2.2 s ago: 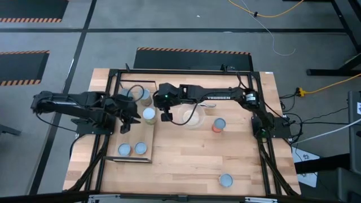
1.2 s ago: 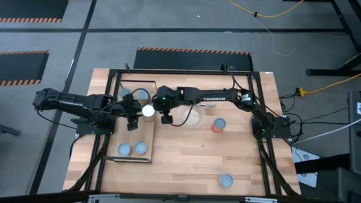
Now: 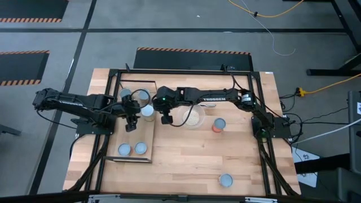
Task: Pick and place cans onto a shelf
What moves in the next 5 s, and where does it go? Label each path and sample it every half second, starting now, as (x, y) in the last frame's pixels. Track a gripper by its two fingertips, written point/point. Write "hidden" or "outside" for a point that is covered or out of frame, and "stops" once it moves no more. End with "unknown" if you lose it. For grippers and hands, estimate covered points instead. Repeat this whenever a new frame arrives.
robot's left gripper: (140, 113)/(141, 117) (140, 117)/(140, 121) (140, 117)/(141, 121) (140, 120)/(140, 124) stops
robot's right gripper: (156, 110)/(155, 108) (156, 113)/(156, 112) (154, 115)/(154, 113) (166, 118)/(166, 116) (190, 131)/(190, 129) (218, 134)/(219, 132) (214, 128)/(215, 127) (213, 123)/(214, 122) stops

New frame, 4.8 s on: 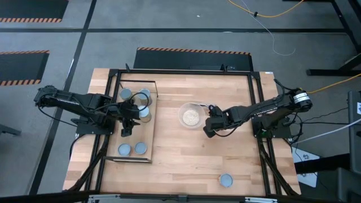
red and green labeled can: hidden hidden hidden (162, 142) (165, 141) (169, 141) stops
robot's left gripper: (140, 120)/(140, 124) (141, 120)/(141, 124) (143, 120)/(143, 124) (143, 120)/(143, 124) (143, 120)/(143, 124) (143, 120)/(143, 124) (144, 120)/(143, 124) (154, 127)/(153, 131) (167, 138)/(165, 142) (168, 143)/(167, 147) (168, 141)/(167, 146)
robot's right gripper: (214, 124)/(215, 123) (215, 124)/(215, 124) (206, 130)/(206, 130) (177, 137)/(177, 137) (171, 144)/(171, 143) (173, 144)/(173, 143) (174, 145)/(173, 143) (183, 140)/(182, 138) (190, 134)/(189, 132) (185, 130)/(185, 128) (185, 131)/(185, 129)

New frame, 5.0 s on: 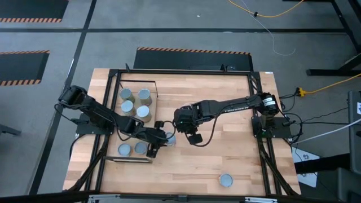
red and green labeled can: (170, 139) (168, 138) (161, 136) (143, 130) (129, 126) (128, 126) (127, 126) (127, 126) (127, 126) hidden hidden
robot's left gripper: (168, 141)/(167, 146) (167, 143)/(167, 144) (164, 143)/(164, 143) (140, 134)/(140, 134) (125, 127)/(125, 127) (126, 130)/(126, 131) (126, 130)/(125, 132) (126, 129)/(125, 132) (134, 126)/(133, 129) (144, 124)/(144, 128) (146, 126)/(146, 130)
robot's right gripper: (185, 131)/(185, 129) (189, 135)/(189, 133) (192, 131)/(192, 129) (190, 132)/(189, 130) (189, 132)/(188, 130) (189, 132)/(188, 130) (189, 132)/(188, 130) (189, 132)/(188, 130) (188, 132)/(188, 130) (189, 133)/(190, 128) (201, 162)/(203, 156)

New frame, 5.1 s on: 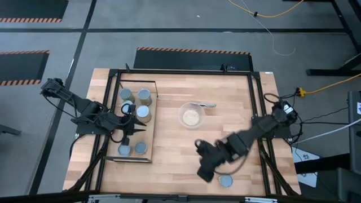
red and white labeled can: (226, 180) hidden hidden hidden hidden hidden hidden (146, 121) (146, 123) (146, 127) (146, 130)
robot's left gripper: (147, 126)/(146, 130) (147, 127)/(146, 130) (147, 127)/(146, 130) (147, 127)/(146, 130) (147, 127)/(146, 130) (148, 127)/(147, 131) (147, 126)/(147, 130) (140, 120)/(139, 123) (135, 116)/(134, 119) stops
robot's right gripper: (203, 167)/(206, 161) (217, 189)/(221, 183) (219, 188)/(223, 182) (220, 186)/(224, 181) (222, 184)/(223, 184) (201, 170)/(201, 169) (170, 133)/(170, 132) (153, 121)/(153, 121) (150, 132)/(150, 131) stops

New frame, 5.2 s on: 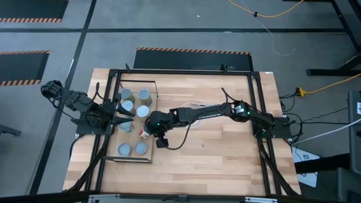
robot's left gripper: (135, 116)/(134, 120) (135, 116)/(134, 120) (135, 117)/(134, 121) (139, 127)/(138, 131) (145, 138)/(144, 142) (145, 140)/(144, 143) (143, 136)/(143, 139) (140, 134)/(140, 137) (138, 138)/(138, 141) (141, 135)/(140, 139) (141, 135)/(140, 138)
robot's right gripper: (150, 135)/(150, 133) (149, 135)/(149, 133) (148, 134)/(147, 133) (156, 131)/(156, 129) (157, 124)/(157, 123) (155, 125)/(155, 124) (154, 130)/(154, 128) (153, 131)/(153, 129) (155, 131)/(155, 129) (153, 128)/(152, 126) (152, 130)/(152, 128)

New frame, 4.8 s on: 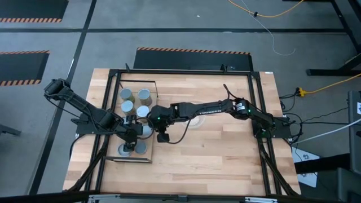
robot's left gripper: (141, 135)/(140, 138) (140, 136)/(139, 140) (140, 135)/(140, 138) (139, 134)/(139, 137) (138, 136)/(138, 140) (129, 124)/(130, 127) (123, 119)/(123, 122) (123, 119)/(123, 122) (126, 122)/(127, 125) (133, 122)/(133, 126) (151, 119)/(150, 122)
robot's right gripper: (152, 130)/(152, 128) (153, 125)/(153, 124) (152, 131)/(152, 130) (151, 131)/(151, 130) (152, 131)/(152, 130) (156, 131)/(155, 129) (156, 130)/(156, 129) (156, 130)/(156, 129) (156, 130)/(156, 129) (157, 130)/(156, 129) (170, 127)/(170, 125)

